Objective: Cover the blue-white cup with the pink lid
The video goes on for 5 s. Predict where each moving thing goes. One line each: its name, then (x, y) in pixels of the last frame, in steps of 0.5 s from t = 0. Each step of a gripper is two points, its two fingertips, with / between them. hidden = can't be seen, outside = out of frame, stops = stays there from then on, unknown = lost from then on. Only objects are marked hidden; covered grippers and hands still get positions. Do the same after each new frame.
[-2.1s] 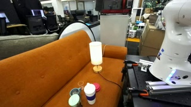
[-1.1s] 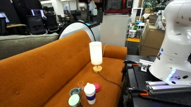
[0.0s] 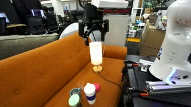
gripper: (101, 41)/(87, 45) (103, 53)/(89, 56) (104, 65)/(92, 67) (103, 65)/(91, 67) (100, 72)/(90, 71) (100, 78)/(93, 75) (99, 79)/(93, 75) (98, 82)/(92, 78) (98, 86)/(93, 81) (97, 88)/(93, 83) (96, 89)/(93, 83)

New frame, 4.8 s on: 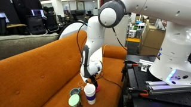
pink lid: (96, 87) (96, 87) (96, 87) (96, 87) (96, 87) (96, 87) (96, 87) (96, 87) (95, 83) (94, 78) (90, 75)
gripper: (96, 88)/(93, 83) (96, 89)/(93, 83) (96, 88)/(93, 83) (96, 88)/(93, 83) (97, 89)/(93, 83) (97, 88)/(94, 83) (98, 90)/(94, 84) (98, 90)/(94, 85) (97, 86)/(94, 81) (97, 78)/(93, 73) (93, 72)/(89, 67)

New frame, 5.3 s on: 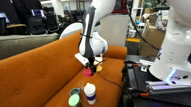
pink lid: (88, 73) (88, 77) (88, 82) (87, 84) (87, 85) (87, 87) (87, 86) (87, 86) (88, 87) (88, 87) (89, 87)
gripper: (92, 74)/(87, 69) (92, 78)/(85, 74) (92, 83)/(84, 79) (92, 85)/(84, 82) (92, 86)/(83, 83) (92, 86)/(83, 84) (91, 85)/(83, 82) (93, 85)/(84, 82) (93, 87)/(83, 84) (93, 87)/(84, 84) (94, 87)/(85, 84)

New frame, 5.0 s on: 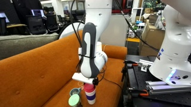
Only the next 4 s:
gripper: (94, 87)/(85, 84) (93, 87)/(84, 84) (93, 87)/(84, 84) (95, 87)/(86, 85) (95, 87)/(85, 85) (94, 87)/(85, 85) (94, 87)/(84, 84) (92, 83)/(82, 81) (95, 81)/(85, 79)

